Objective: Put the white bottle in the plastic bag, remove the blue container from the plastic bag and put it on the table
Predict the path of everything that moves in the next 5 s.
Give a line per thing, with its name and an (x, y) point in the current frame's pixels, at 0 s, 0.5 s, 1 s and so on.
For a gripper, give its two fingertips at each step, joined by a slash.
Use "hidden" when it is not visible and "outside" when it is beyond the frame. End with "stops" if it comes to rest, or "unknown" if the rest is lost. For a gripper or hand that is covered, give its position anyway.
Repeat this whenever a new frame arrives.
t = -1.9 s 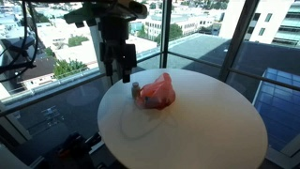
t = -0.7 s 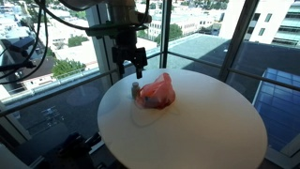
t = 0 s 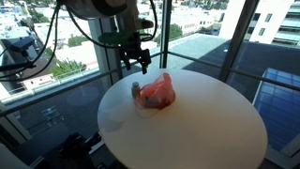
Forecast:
white bottle: (136, 91) (136, 91) (136, 91) (136, 91) (136, 91) (136, 91) (136, 91) (135, 90) (135, 90) (139, 85) (146, 77)
gripper: (144, 74)/(130, 70) (146, 75)/(132, 71) (150, 78)/(136, 76) (147, 79)/(134, 75) (146, 79)/(134, 75) (145, 83)/(132, 79) (144, 85)/(132, 82) (140, 87)/(132, 85) (139, 85)/(133, 84) (141, 80)/(135, 79) (147, 70)/(141, 69)

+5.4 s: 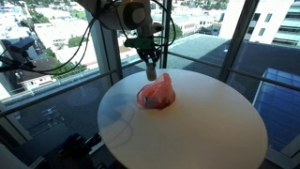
white bottle: (151, 71) (154, 76) (156, 81) (153, 87) (151, 91) (151, 91) (151, 91) (152, 92) (153, 92) stops
gripper: (155, 67)/(149, 66) (161, 71)/(155, 69) (160, 76)/(154, 75) (156, 82)/(150, 81) (156, 84)/(148, 81) (160, 84)/(147, 81) (158, 86)/(146, 82) (158, 84)/(146, 80) (162, 87)/(150, 82) (166, 90)/(153, 85) (167, 91)/(154, 86)

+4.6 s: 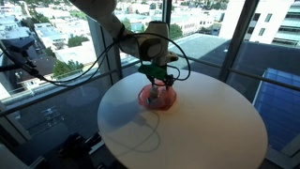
gripper: (167, 90)/(154, 85) (167, 91)/(154, 86) (162, 90)/(149, 86) (160, 89)/(146, 84) (158, 87)/(145, 83) (156, 92)/(143, 87) (157, 95)/(144, 90) (156, 98)/(143, 92) (156, 102)/(143, 95) (159, 103)/(146, 96) (160, 104)/(147, 97)

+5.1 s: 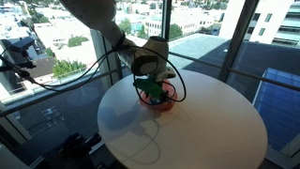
blue container: (157, 103) (157, 102) (157, 102) (157, 102) (156, 102) (155, 101) (155, 101) (154, 101) (154, 100) (154, 96) (154, 93)
gripper: (160, 104)/(148, 98) (162, 102)/(149, 95) (162, 101)/(149, 95) (162, 103)/(150, 97) (161, 103)/(149, 97) (160, 103)/(148, 96) (159, 103)/(148, 95) (158, 103)/(148, 96) (158, 105)/(148, 99) (157, 104)/(149, 99) (156, 97)/(148, 93)

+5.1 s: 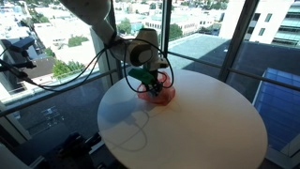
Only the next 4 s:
blue container: (154, 92) (150, 87) (147, 84) (148, 90) (159, 100) (156, 115) (152, 123) (148, 124) (148, 124)
gripper: (156, 96)/(148, 92) (153, 89)/(145, 85) (148, 87)/(140, 83) (147, 94)/(139, 89) (156, 108)/(148, 100) (153, 123)/(145, 114) (151, 128)/(141, 117) (146, 108)/(134, 98) (143, 90)/(131, 81)

